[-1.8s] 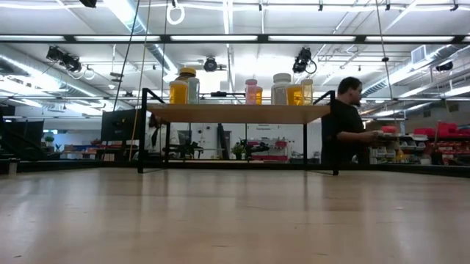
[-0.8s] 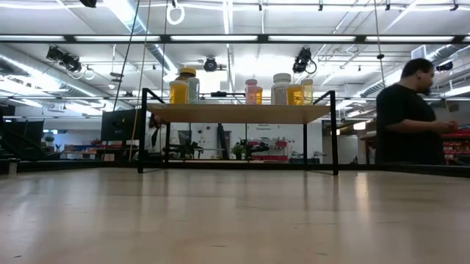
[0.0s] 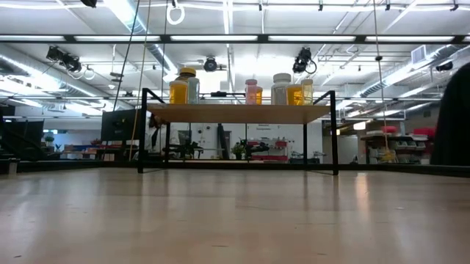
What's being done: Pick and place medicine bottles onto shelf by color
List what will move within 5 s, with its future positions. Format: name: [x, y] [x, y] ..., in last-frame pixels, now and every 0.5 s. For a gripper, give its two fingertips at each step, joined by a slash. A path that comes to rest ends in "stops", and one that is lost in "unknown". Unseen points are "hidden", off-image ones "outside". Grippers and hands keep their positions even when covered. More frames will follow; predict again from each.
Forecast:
white bottle with red label: hidden hidden [420, 112] [392, 112] [422, 129] hidden hidden hidden hidden hidden hidden
robot's right gripper: outside outside [460, 102]/[433, 100] [405, 100]/[380, 100] outside outside outside outside [415, 77]/[403, 84] outside outside

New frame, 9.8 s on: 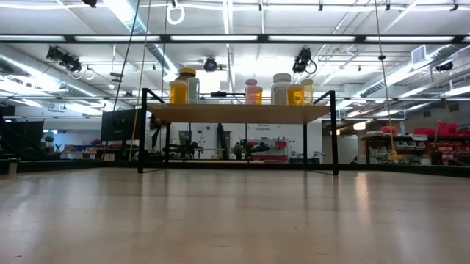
white bottle with red label: hidden hidden hidden hidden [362, 103] [292, 81] [230, 61] [219, 72] [225, 84] [225, 84] [219, 86]
robot's right gripper: outside outside outside outside [378, 94]/[390, 93] [278, 72]/[289, 70] [207, 41]/[217, 45] [210, 70]/[217, 73] [217, 77]/[223, 80] [217, 80]/[223, 83] [214, 71]/[221, 75]

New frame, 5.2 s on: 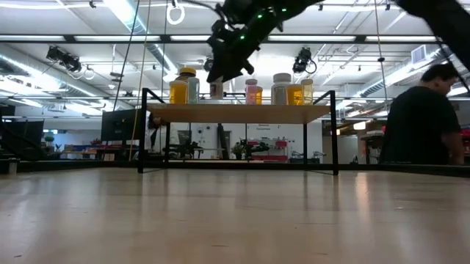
white bottle with red label: [217, 87] [218, 95] [218, 100] [219, 100] [219, 100] [219, 100] hidden hidden [219, 100] hidden [219, 100]
robot's left gripper: outside outside outside outside outside outside [135, 19]/outside [113, 89]/[112, 74] outside outside outside
robot's right gripper: [207, 81]/[214, 83] [212, 93]/[219, 95] [208, 100]/[216, 102] [209, 100]/[220, 103] [215, 67]/[228, 74] [215, 44]/[226, 58] [184, 104]/[201, 113] [180, 93]/[200, 104] [199, 101]/[216, 121] [188, 80]/[204, 103] [179, 74]/[195, 92]

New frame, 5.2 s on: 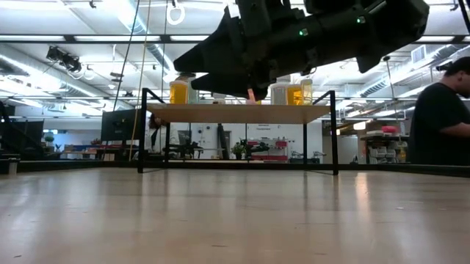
pale yellow bottle: hidden hidden hidden [32, 128] [80, 110] [139, 88] [199, 67] hidden [222, 89] stops
robot's left gripper: outside outside outside [27, 129]/[36, 122] [131, 88]/[136, 86] [189, 59]/[196, 57] [210, 51]/[215, 48] [217, 74]/[224, 73] [219, 78]/[226, 76] [218, 80]/[225, 78] [216, 81]/[223, 80]
robot's right gripper: [176, 67]/[191, 85] [175, 66]/[191, 85] [175, 65]/[191, 85] [175, 65]/[191, 86] [177, 58]/[194, 89] [187, 60]/[208, 101] [193, 70]/[216, 107] [197, 107]/[221, 127] [199, 125]/[220, 132] [199, 130]/[217, 133] [199, 132]/[217, 134]

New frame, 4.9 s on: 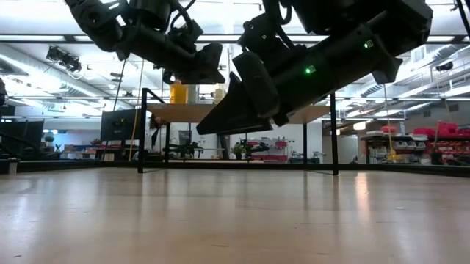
robot's left gripper: [216, 81]/[223, 79] [217, 82]/[224, 81] [216, 82]/[224, 81] [215, 83]/[225, 81] [215, 84]/[224, 83] [214, 84]/[225, 82] [214, 83]/[226, 80] [214, 82]/[225, 79] [215, 79]/[227, 77] [214, 66]/[226, 64] [211, 41]/[223, 36]
robot's right gripper: [199, 131]/[216, 133] [199, 133]/[216, 135] [200, 135]/[217, 136] [200, 135]/[217, 136] [200, 136]/[217, 137] stops

